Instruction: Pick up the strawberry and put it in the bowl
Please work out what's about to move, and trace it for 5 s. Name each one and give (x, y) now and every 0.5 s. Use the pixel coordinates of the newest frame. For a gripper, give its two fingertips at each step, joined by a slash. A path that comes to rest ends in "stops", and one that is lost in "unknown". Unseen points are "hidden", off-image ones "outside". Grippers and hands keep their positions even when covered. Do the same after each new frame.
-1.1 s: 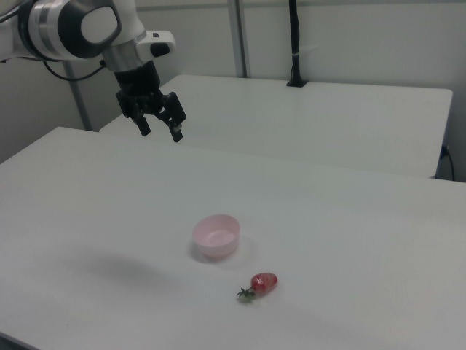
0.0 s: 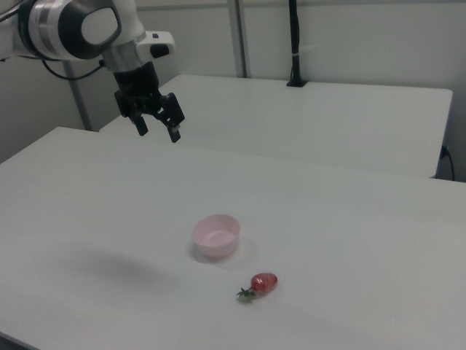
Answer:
red strawberry: (264, 282) (264, 282) (264, 282) (264, 282) (264, 282) (265, 283) (267, 283) (248, 262) (222, 233) (216, 227) (219, 232)
green strawberry leaf cap: (246, 293) (246, 293) (246, 293) (246, 293) (246, 293) (250, 294) (257, 296) stops
gripper: (176, 140)/(147, 134) (181, 147)/(152, 141) (221, 191)/(194, 179) (260, 259)/(237, 241) (268, 282)/(247, 262) (276, 302)/(256, 282) (275, 296)/(264, 286) (254, 260)/(244, 252) (221, 236)/(212, 228) (222, 234)/(209, 221) (225, 202)/(206, 185)

